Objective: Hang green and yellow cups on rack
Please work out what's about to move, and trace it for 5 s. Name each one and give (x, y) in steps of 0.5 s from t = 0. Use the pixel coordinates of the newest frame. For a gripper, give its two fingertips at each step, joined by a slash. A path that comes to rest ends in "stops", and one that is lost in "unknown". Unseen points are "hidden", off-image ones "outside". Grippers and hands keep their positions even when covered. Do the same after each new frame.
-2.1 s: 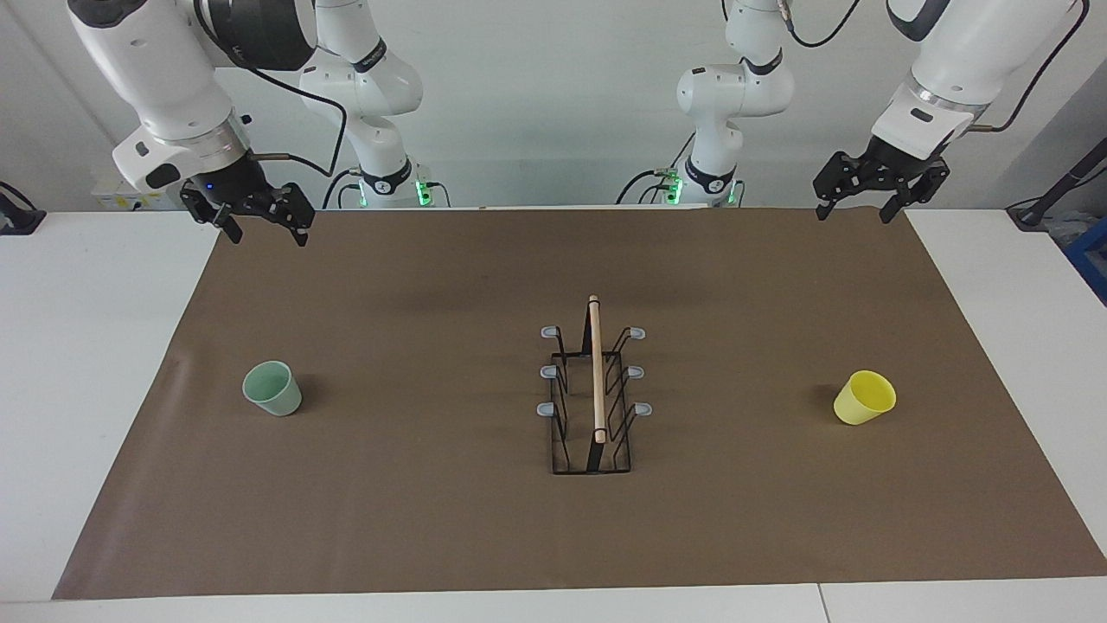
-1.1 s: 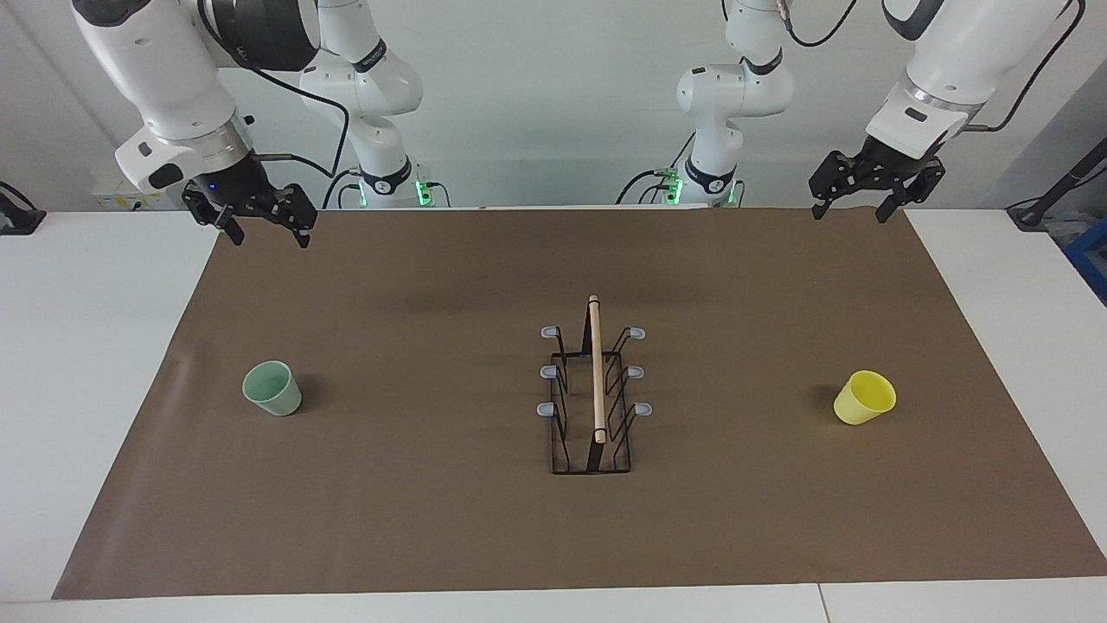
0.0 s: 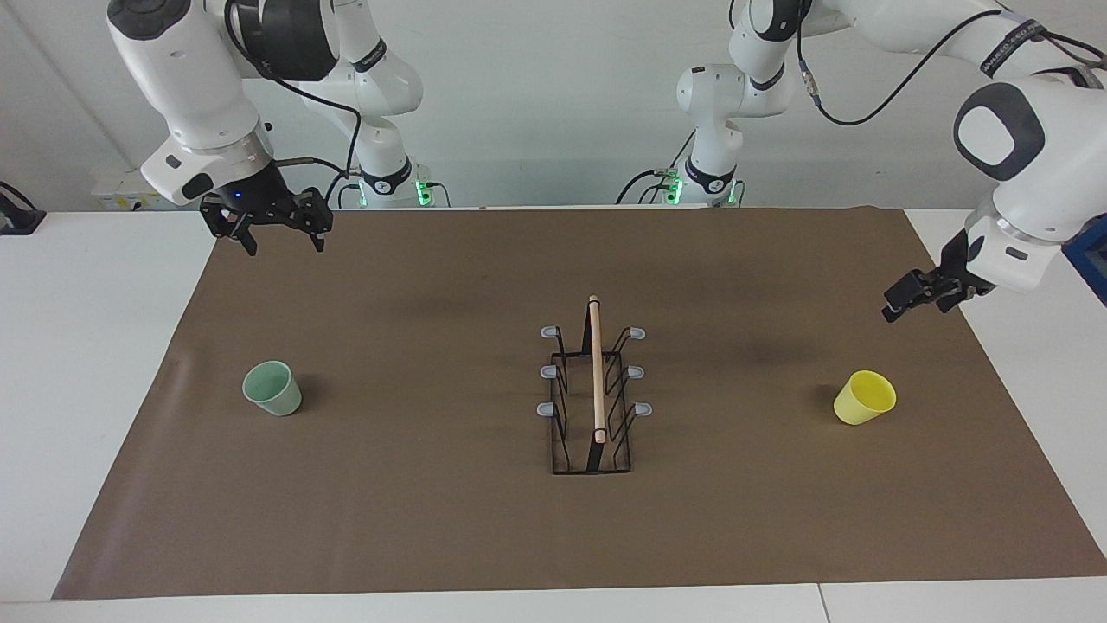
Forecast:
green cup: (272, 388) (272, 388) (272, 388) (272, 388) (272, 388) (272, 388) (272, 388) (272, 388) (272, 382) (273, 372) (275, 340)
robot's left gripper: (890, 314)/(941, 305) (933, 374)/(969, 354) (935, 410)/(943, 375) (932, 413)/(919, 372) (912, 409)/(886, 368) (901, 403)/(867, 365) (895, 406)/(857, 369) (883, 418)/(842, 382) (877, 420)/(835, 385) (870, 425)/(828, 390) (858, 424)/(828, 399)
robot's right gripper: (256, 250)/(318, 247) (259, 339)/(316, 322) (279, 396)/(315, 362) (297, 409)/(311, 366) (302, 412)/(307, 370) (290, 412)/(297, 370) (279, 415)/(285, 374) (269, 420)/(274, 379) (268, 415)/(271, 386) (274, 406)/(282, 379) (262, 361)/(287, 336)

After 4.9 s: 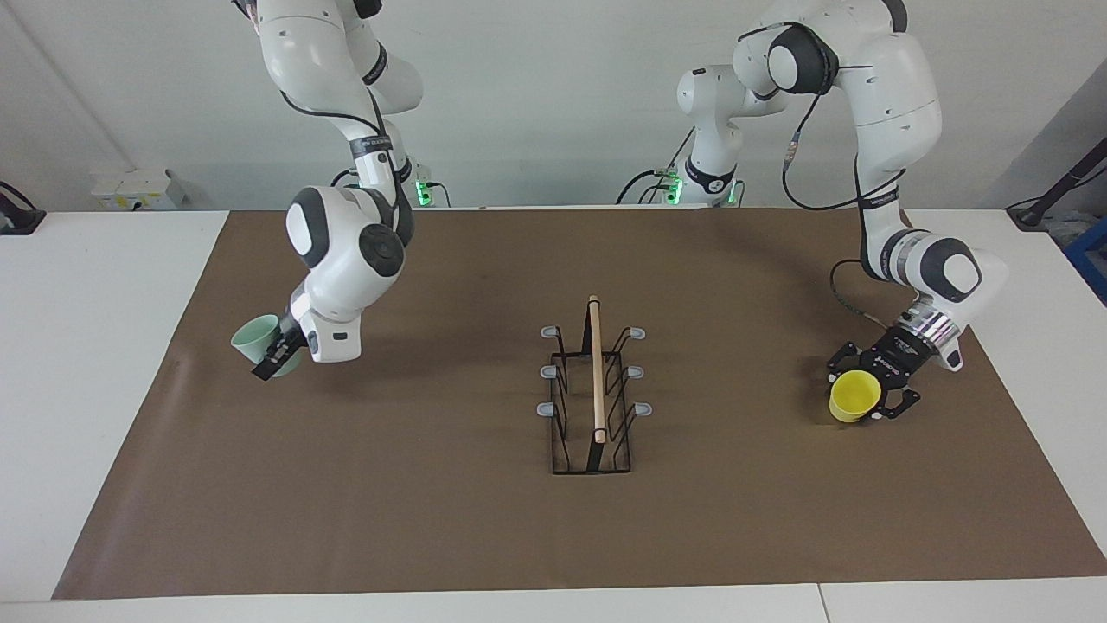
green cup: (266, 344) (301, 327) (345, 301) (394, 290) (445, 272) (483, 273) (514, 292) (531, 300) (541, 304) (546, 309) (548, 311)
yellow cup: (854, 396) (872, 395) (906, 378) (896, 346) (857, 318) (794, 304) (728, 300) (682, 295) (661, 298) (656, 308) (650, 319)
robot's left gripper: (860, 424)/(829, 398) (877, 423)/(844, 398) (919, 406)/(882, 381) (902, 376)/(872, 353) (875, 346)/(853, 330) (786, 332)/(792, 319) (724, 327)/(746, 314) (665, 312)/(698, 303) (651, 316)/(683, 309) (653, 331)/(685, 323) (640, 342)/(670, 335)
robot's right gripper: (259, 371)/(280, 346) (290, 346)/(320, 322) (337, 322)/(372, 298) (393, 319)/(426, 290) (442, 303)/(473, 271) (491, 306)/(519, 275) (517, 328)/(543, 297) (533, 326)/(559, 295) (545, 325)/(570, 295) (548, 333)/(573, 303) (548, 334)/(574, 304)

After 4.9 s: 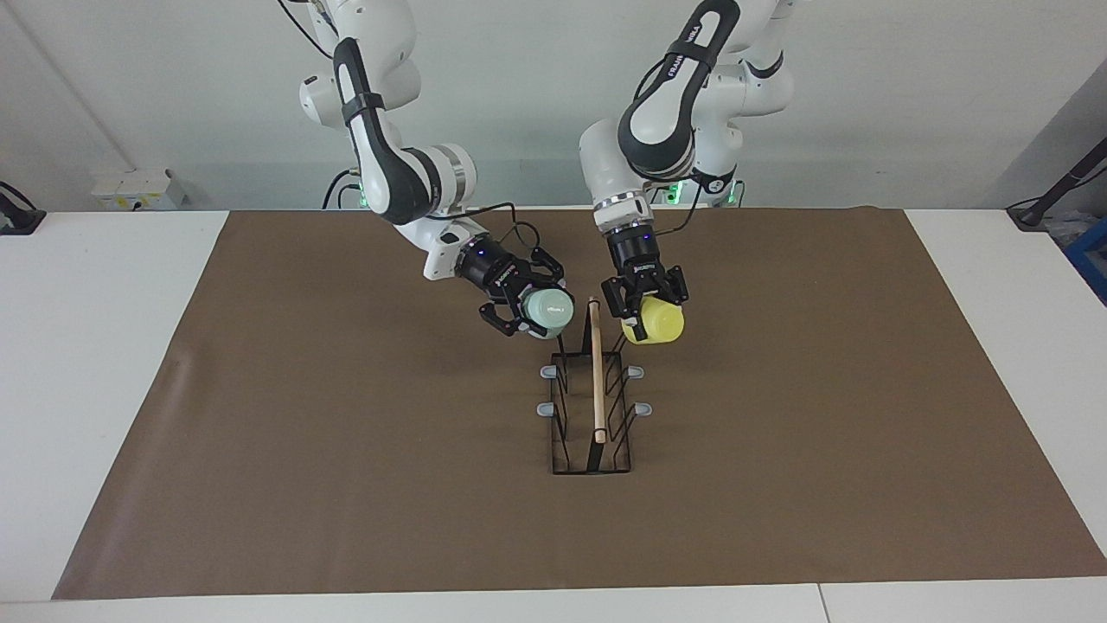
green cup: (548, 310) (547, 313) (551, 319) (552, 325) (548, 345) stops
yellow cup: (654, 318) (638, 322) (632, 337) (628, 348) stops
robot's left gripper: (646, 341)/(676, 333) (631, 342)/(661, 335) (625, 338)/(666, 329) (626, 337)/(672, 326) (633, 344)/(685, 331) (665, 348)/(723, 337) (719, 331)/(782, 328) (775, 275)/(840, 282) (821, 243)/(883, 253) (840, 231)/(899, 240) (843, 226)/(903, 232)
robot's right gripper: (549, 333)/(574, 303) (548, 336)/(573, 307) (558, 345)/(583, 316) (553, 349)/(578, 321) (544, 353)/(579, 314) (518, 362)/(556, 324) (422, 385)/(468, 353) (316, 410)/(365, 380) (274, 414)/(320, 382) (248, 405)/(291, 370) (225, 362)/(280, 331)

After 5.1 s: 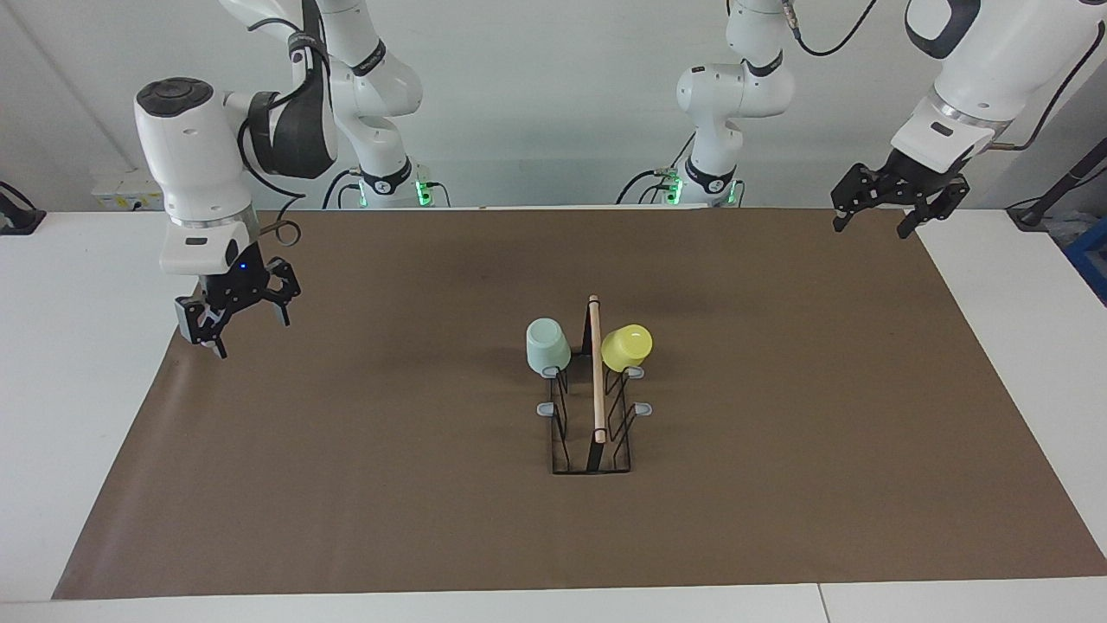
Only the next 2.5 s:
robot's right gripper: (223, 354)/(281, 325) (232, 291)/(299, 282) (242, 238)/(303, 240) (241, 238)/(301, 240) (252, 234)/(314, 236) (242, 236)/(303, 239)

